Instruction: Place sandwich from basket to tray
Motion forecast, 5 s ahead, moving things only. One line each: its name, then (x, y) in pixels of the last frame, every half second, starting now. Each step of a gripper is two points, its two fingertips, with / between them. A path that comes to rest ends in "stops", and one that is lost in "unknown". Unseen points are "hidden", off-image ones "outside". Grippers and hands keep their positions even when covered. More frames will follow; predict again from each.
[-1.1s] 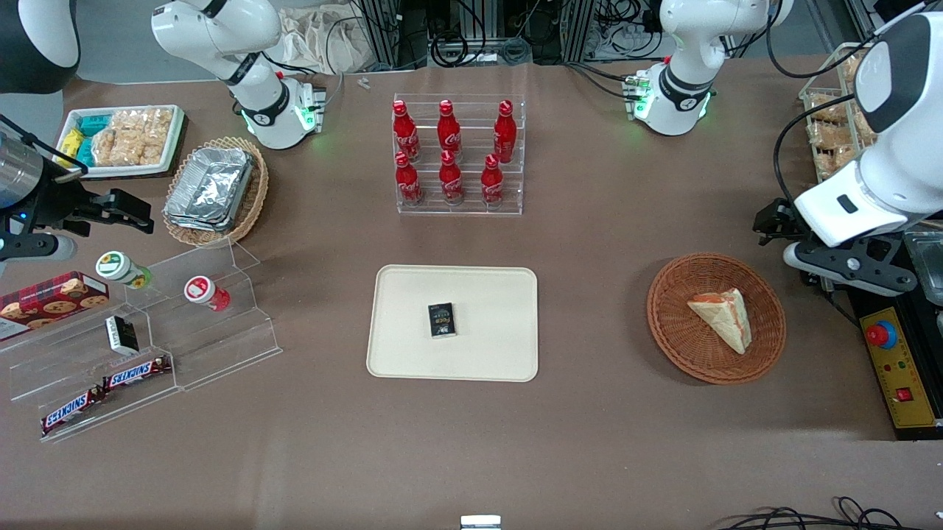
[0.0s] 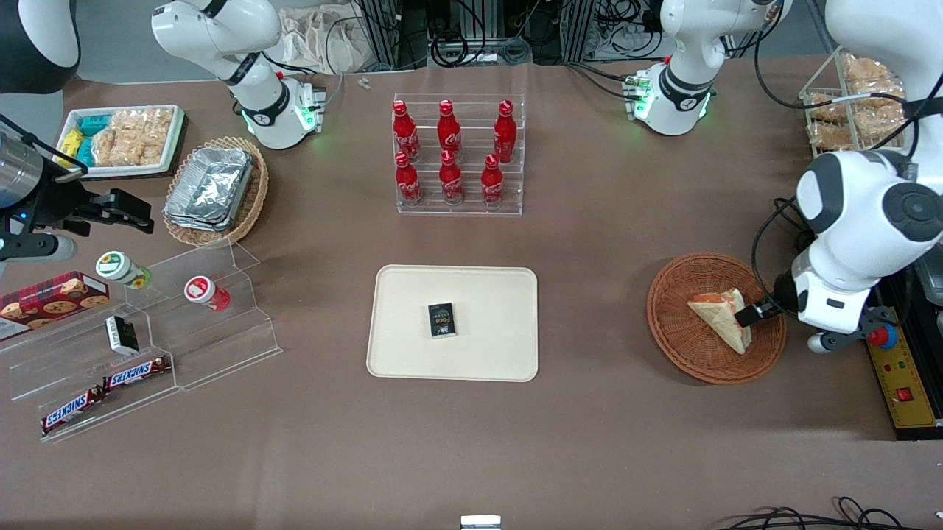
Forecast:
triangular sandwich: (723, 317) (723, 318) (722, 319) (721, 323) (718, 321) (652, 312) hidden hidden hidden hidden (508, 330)
gripper: (745, 329)/(783, 310) (733, 336)/(757, 307) (723, 337)/(744, 307) (721, 332)/(731, 317) (725, 333)/(731, 326) (664, 303)/(674, 299) (511, 281)/(520, 282) (503, 309)/(511, 310) (504, 326)/(514, 327) (486, 333)/(524, 336) (529, 336)/(578, 335)

